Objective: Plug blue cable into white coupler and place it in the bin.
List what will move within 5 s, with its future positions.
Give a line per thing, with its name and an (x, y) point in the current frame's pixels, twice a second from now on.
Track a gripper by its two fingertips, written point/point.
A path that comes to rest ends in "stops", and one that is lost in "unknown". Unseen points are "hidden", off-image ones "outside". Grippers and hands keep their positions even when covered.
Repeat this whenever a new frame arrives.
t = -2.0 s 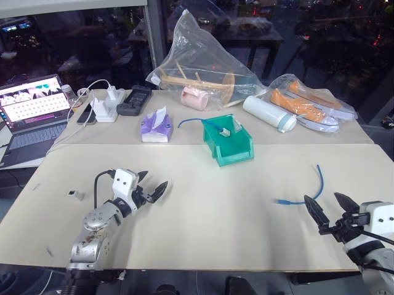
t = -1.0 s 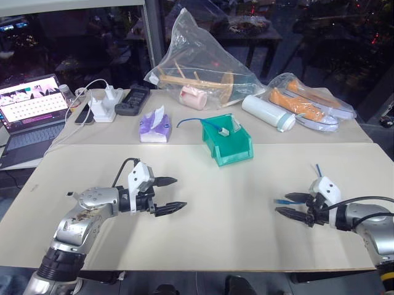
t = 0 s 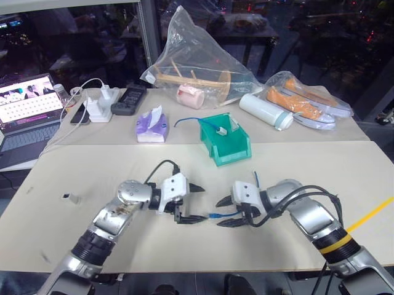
blue network cable: (247, 206) (250, 206) (256, 201) (266, 192) (269, 192) (271, 191) (276, 187) (272, 169) (259, 148) (245, 127) (250, 125)
small white coupler: (74, 196) (74, 196) (74, 196) (74, 196) (74, 196) (74, 196) (74, 196) (74, 196) (74, 196) (74, 196) (92, 187)
left gripper: (205, 190)/(208, 218) (210, 203)/(212, 224) (221, 209)/(222, 217) (236, 202)/(236, 206) (241, 200)/(242, 204) (242, 199)/(243, 203) (220, 190)/(228, 207) (172, 186)/(186, 204) (121, 191)/(141, 199) (70, 195)/(96, 194) (90, 187)/(100, 186)
right gripper: (217, 224)/(215, 206) (228, 206)/(235, 182) (247, 207)/(260, 192) (249, 200)/(247, 195) (249, 207)/(242, 191) (246, 203)/(243, 195) (249, 197)/(248, 192) (246, 183)/(244, 179) (233, 170)/(231, 165) (220, 156)/(219, 151) (224, 152)/(222, 147)

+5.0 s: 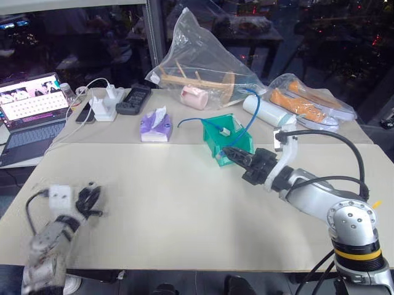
blue network cable: (250, 125) (265, 135) (256, 167) (252, 170) (250, 171) (249, 168) (249, 165) (250, 165) (249, 160) (249, 100) (228, 124)
small white coupler: (92, 187) (204, 179) (221, 199) (222, 201) (223, 202) (225, 201) (228, 200) (232, 200) (233, 200) (231, 139) (222, 149)
left gripper: (90, 187)/(100, 186) (203, 176)/(207, 183) (220, 196)/(225, 205) (221, 197)/(227, 206) (221, 199)/(227, 208) (223, 199)/(229, 208) (227, 197)/(233, 205) (228, 194)/(237, 204) (224, 184)/(237, 199) (195, 176)/(212, 192) (183, 163)/(203, 177)
right gripper: (224, 152)/(222, 147) (235, 159)/(233, 155) (233, 187)/(231, 183) (230, 192)/(228, 188) (229, 194)/(228, 190) (230, 195)/(229, 190) (233, 194)/(231, 189) (236, 193)/(235, 189) (235, 192)/(235, 187) (235, 132)/(233, 127) (228, 128)/(231, 123)

